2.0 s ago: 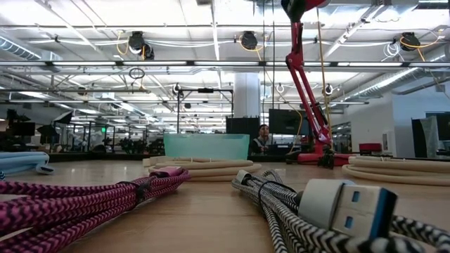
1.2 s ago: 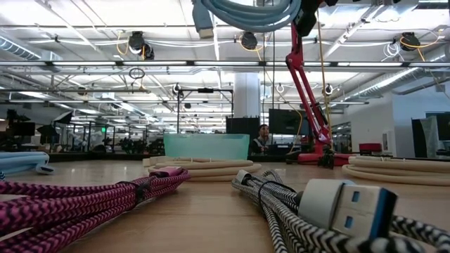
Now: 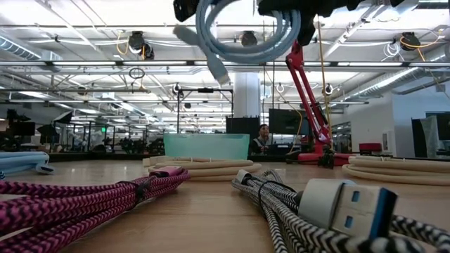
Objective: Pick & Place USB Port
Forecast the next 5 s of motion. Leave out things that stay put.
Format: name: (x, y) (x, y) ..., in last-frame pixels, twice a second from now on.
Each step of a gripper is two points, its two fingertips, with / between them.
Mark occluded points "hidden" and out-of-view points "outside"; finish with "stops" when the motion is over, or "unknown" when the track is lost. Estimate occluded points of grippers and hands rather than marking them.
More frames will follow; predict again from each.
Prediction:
light blue coiled cable: (241, 30) (243, 36) (241, 33) (241, 33) (236, 10) hidden hidden hidden hidden hidden hidden
robot's left gripper: (223, 4)/outside (213, 21)/(216, 4) (218, 19)/outside (226, 33)/(226, 6) (220, 4)/outside outside outside outside outside outside outside

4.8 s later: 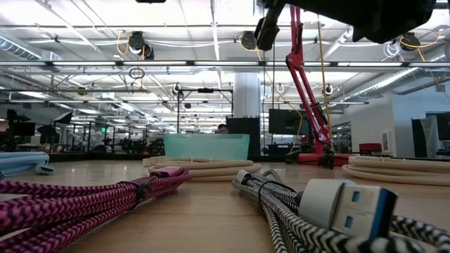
light blue coiled cable: hidden hidden hidden (196, 32) (201, 64) (206, 106) (208, 124) (208, 135) (207, 144) (205, 149) (205, 149)
robot's left gripper: outside outside outside (188, 9)/(187, 19) outside/(180, 9) outside outside outside outside outside outside
robot's right gripper: outside outside (218, 21)/(218, 22) (213, 6)/(213, 7) (216, 42)/(216, 43) (229, 91)/(229, 92) (221, 111)/(221, 112) (219, 118)/(222, 125) (223, 104)/(232, 120) (236, 88)/(249, 102) (205, 24)/(210, 49)

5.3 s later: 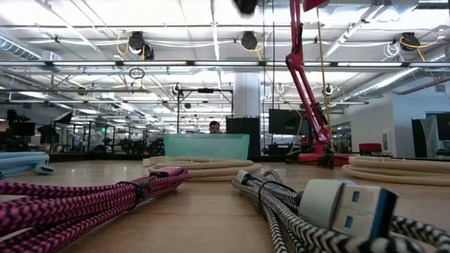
light blue coiled cable: (20, 164) (20, 164) (20, 164) (20, 164) (20, 164) (19, 164) (17, 164) (26, 164) (64, 126) (114, 65) (151, 40)
robot's left gripper: outside outside (1, 78)/outside (15, 109)/(4, 113) (21, 137)/(12, 141) (28, 158)/(19, 162) (20, 162)/(1, 169) (20, 175)/(16, 177) (104, 127)/(102, 129) (150, 48)/(147, 50) (180, 38)/(177, 40)
robot's right gripper: outside outside outside outside outside outside outside outside outside/(266, 18) (246, 9)/(251, 48) outside/(238, 26)

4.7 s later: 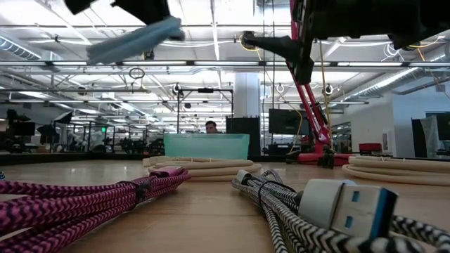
light blue coiled cable: (135, 41) (165, 38) (195, 36) (214, 30) (217, 21) (234, 22) hidden (221, 9) (228, 19) hidden hidden
robot's left gripper: (170, 34)/(167, 36) (198, 23)/(196, 26) (231, 17)/(229, 20) (241, 17)/(239, 20) outside outside outside (128, 6)/(133, 6) (142, 13)/(145, 10) outside outside
robot's right gripper: outside/(241, 31) outside/(237, 29) outside/(235, 27) (234, 0)/(235, 27) (237, 16)/(238, 25) outside outside outside outside/(241, 4) outside outside

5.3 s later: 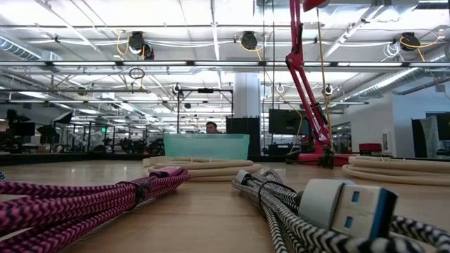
light blue coiled cable: hidden hidden hidden hidden (202, 60) (212, 99) (213, 114) (212, 128) (211, 139) (212, 142) (210, 147)
robot's left gripper: outside outside outside outside (191, 61)/(191, 58) (197, 101)/(199, 99) (199, 104)/(201, 103) (203, 126)/(205, 124) (197, 133)/(202, 129) (195, 133)/(202, 128) (188, 128)/(203, 118)

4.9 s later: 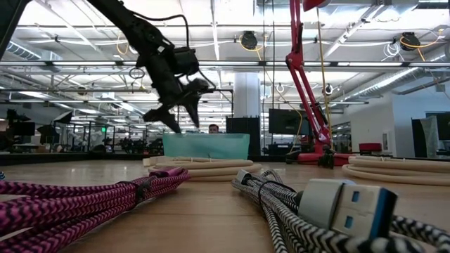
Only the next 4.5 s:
robot's left gripper: (183, 137)/(198, 127) (217, 60)/(225, 39) outside (187, 13)/outside (222, 23)/(238, 9) (220, 26)/(233, 11) (218, 28)/(228, 12) (201, 24)/(208, 6) (172, 2)/outside (160, 4)/outside
robot's right gripper: outside outside outside outside (321, 22)/(328, 33) (350, 105)/(355, 109) (362, 116)/(357, 127) outside/(319, 38) (358, 61)/(324, 78) outside

